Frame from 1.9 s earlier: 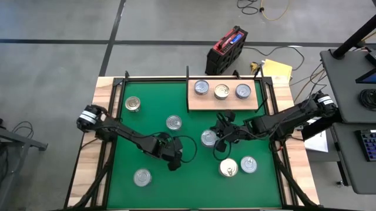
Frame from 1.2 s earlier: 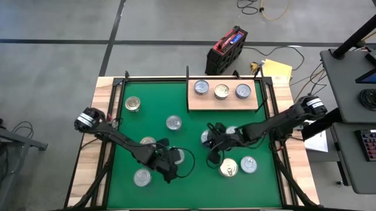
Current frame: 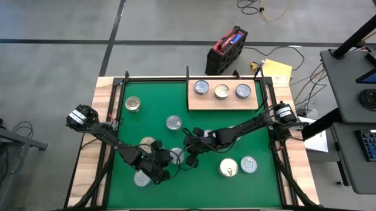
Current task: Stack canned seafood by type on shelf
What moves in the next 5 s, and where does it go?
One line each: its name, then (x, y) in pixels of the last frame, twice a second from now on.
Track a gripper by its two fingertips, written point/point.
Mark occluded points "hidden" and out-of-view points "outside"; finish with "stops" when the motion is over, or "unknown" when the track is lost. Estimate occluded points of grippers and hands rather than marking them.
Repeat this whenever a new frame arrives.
silver seafood can: (176, 156) (176, 156) (176, 156) (176, 157) (177, 159) (181, 171) (182, 181) (180, 177) (176, 169) (172, 162) (172, 160)
robot's left gripper: (173, 159)/(173, 159) (172, 159)/(172, 159) (172, 160)/(172, 160) (171, 162)/(171, 162) (171, 162)/(171, 162) (171, 165)/(171, 165) (172, 167)/(172, 167) (181, 183)/(181, 183) (178, 167)/(178, 167) (171, 160)/(171, 160) (168, 164)/(168, 164)
robot's right gripper: (185, 149)/(185, 149) (184, 150)/(184, 147) (182, 151)/(184, 146) (182, 152)/(185, 146) (182, 153)/(185, 145) (181, 153)/(184, 146) (189, 158)/(190, 150) (197, 174)/(196, 168) (197, 172)/(197, 170) (193, 158)/(193, 158) (184, 155)/(184, 155)

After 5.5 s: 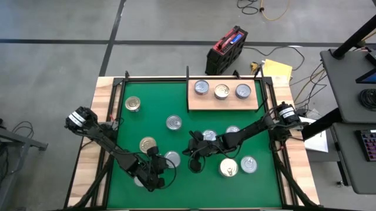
silver seafood can: (172, 160) (170, 159) (169, 161) (175, 169) (182, 171) (182, 171) (179, 163) stops
robot's left gripper: (168, 166)/(168, 166) (167, 167)/(167, 167) (168, 169)/(168, 169) (168, 169)/(168, 169) (173, 172)/(173, 172) (179, 171)/(179, 171) (175, 162)/(175, 162) (173, 167)/(173, 167) stops
robot's right gripper: (182, 153)/(182, 153) (182, 156)/(183, 152) (181, 158)/(181, 151) (180, 159)/(181, 151) (190, 164)/(189, 156) (196, 174)/(195, 173) (193, 166)/(193, 165) (190, 157)/(190, 156) (185, 163)/(186, 156) (185, 163)/(186, 153) (182, 162)/(182, 152)

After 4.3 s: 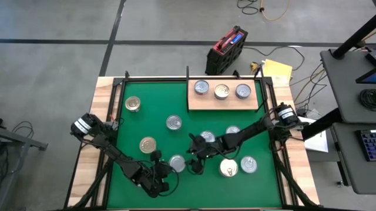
silver seafood can: (177, 164) (178, 164) (179, 165) (179, 165) (178, 164) (177, 164) (176, 163) (176, 162) (180, 162) (187, 160) (195, 151)
robot's left gripper: (172, 169)/(172, 169) (171, 169)/(171, 169) (172, 169)/(172, 169) (173, 171)/(173, 171) (174, 169)/(174, 169) (176, 170)/(176, 170) (176, 169)/(176, 169) (175, 169)/(175, 169) (170, 171)/(170, 171) (165, 164)/(165, 164) (165, 161)/(165, 161)
robot's right gripper: (185, 163)/(186, 153) (182, 163)/(182, 153) (180, 163)/(181, 153) (181, 164)/(183, 153) (182, 167)/(184, 158) (183, 166)/(184, 157) (175, 162)/(172, 151) (173, 164)/(169, 157) (177, 166)/(175, 161) (187, 161)/(185, 156) (198, 153)/(197, 147)

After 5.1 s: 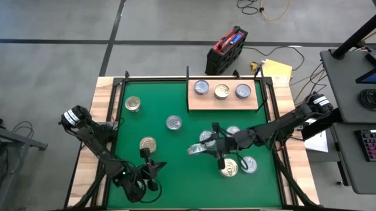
silver seafood can: (197, 149) (205, 152) (205, 151) (204, 148) (204, 146) (203, 147) (201, 147) (191, 144) (185, 142) (186, 142) (189, 144)
robot's left gripper: (167, 163)/(167, 163) (176, 167)/(176, 167) (180, 153)/(180, 154) (192, 146)/(191, 154) (196, 139)/(196, 151) (203, 143)/(202, 154) (202, 146)/(201, 152) (185, 139)/(184, 142) (185, 144)/(184, 144) (186, 144)/(184, 144) (189, 146)/(188, 146)
robot's right gripper: (198, 150)/(198, 144) (206, 148)/(206, 143) (207, 150)/(207, 145) (205, 148)/(205, 142) (205, 146)/(205, 140) (204, 146)/(204, 140) (205, 148)/(205, 138) (210, 154)/(209, 143) (199, 154)/(197, 148) (195, 151)/(192, 147) (194, 148)/(191, 145)

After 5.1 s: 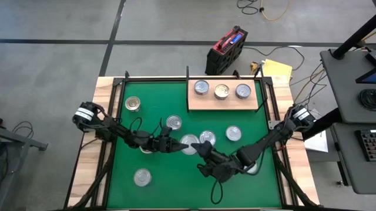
silver seafood can: (190, 144) (191, 142) (198, 138) (205, 134) (208, 130) (206, 127) (207, 122) (205, 113) (205, 108) (204, 106) (204, 104)
robot's left gripper: (189, 147)/(188, 147) (190, 148)/(186, 152) (183, 140)/(179, 147) (174, 131)/(173, 140) (172, 125)/(174, 133) (171, 120)/(173, 128) (169, 118)/(172, 125) (169, 118)/(172, 125) (169, 117)/(172, 125) (167, 114)/(170, 121) (167, 114)/(170, 121)
robot's right gripper: (194, 147)/(192, 144) (196, 145)/(194, 143) (206, 140)/(206, 136) (213, 138)/(213, 133) (208, 131)/(208, 126) (212, 133)/(212, 127) (208, 127)/(208, 122) (208, 117)/(208, 112) (207, 111)/(207, 107) (205, 107)/(206, 103) (204, 108)/(205, 103)

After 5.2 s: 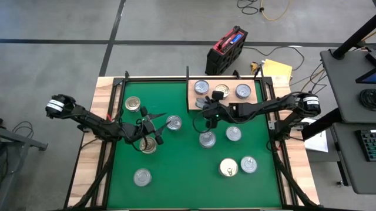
robot's right gripper: (204, 107)/(205, 103) (203, 105)/(206, 101) (203, 108)/(204, 104) (202, 107)/(203, 103) (203, 108)/(203, 102) (204, 110)/(205, 102) (205, 110)/(207, 101) (206, 104)/(209, 98) (206, 92)/(206, 92) (203, 86)/(203, 86) (204, 87)/(204, 87)

